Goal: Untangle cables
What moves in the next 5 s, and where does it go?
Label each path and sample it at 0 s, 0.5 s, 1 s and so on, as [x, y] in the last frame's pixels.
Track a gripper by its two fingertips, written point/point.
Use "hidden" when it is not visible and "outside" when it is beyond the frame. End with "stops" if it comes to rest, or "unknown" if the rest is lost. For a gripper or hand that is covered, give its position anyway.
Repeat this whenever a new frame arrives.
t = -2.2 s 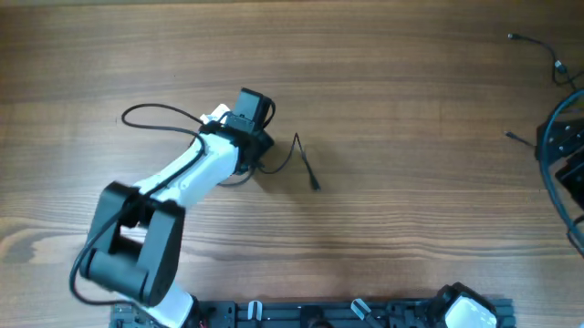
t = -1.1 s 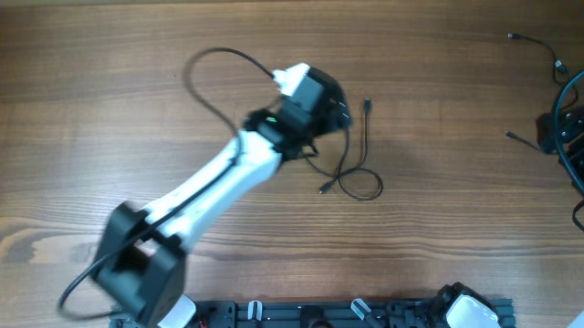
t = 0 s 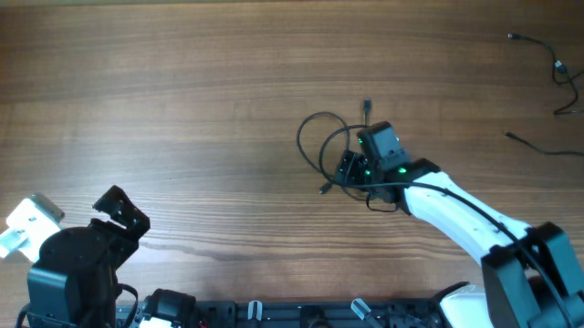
black USB cable: [341, 155] [341, 153] [356, 139] [405, 110] [416, 110] [426, 105] [448, 82] [453, 88] [451, 92] stops
robot's right gripper: [339, 168]/[369, 179] [338, 165]/[360, 172] [373, 151]/[373, 151] [496, 43]/[496, 43] [428, 70]/[462, 85] [377, 132]/[394, 133] [465, 37]/[466, 37] [444, 64]/[487, 61] [477, 50]/[537, 47] [478, 132]/[529, 156] [447, 135]/[500, 139]

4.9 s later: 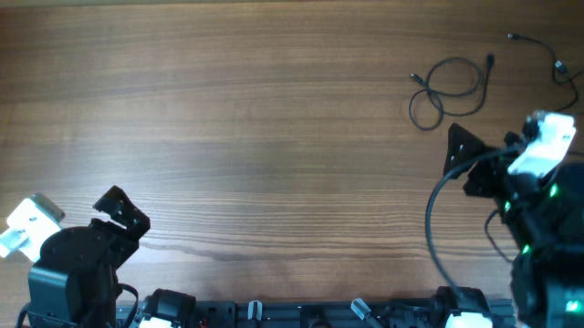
robot's left gripper: [74, 234]/[119, 190] [74, 234]/[119, 190] [74, 234]/[119, 190] [74, 234]/[119, 190] [67, 263]/[121, 222] [59, 271]/[122, 238] [39, 318]/[96, 272] outside/[81, 325] outside/[81, 326] [54, 262]/[91, 234] [144, 176]/[186, 167]
robot's right gripper: [452, 126]/[506, 134] [432, 164]/[479, 167] [433, 165]/[485, 165] stops

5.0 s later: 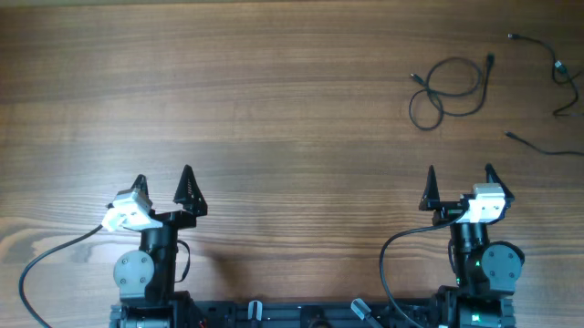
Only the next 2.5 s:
robot's left gripper: [144, 176]/[186, 167] [151, 178]/[195, 172] stops

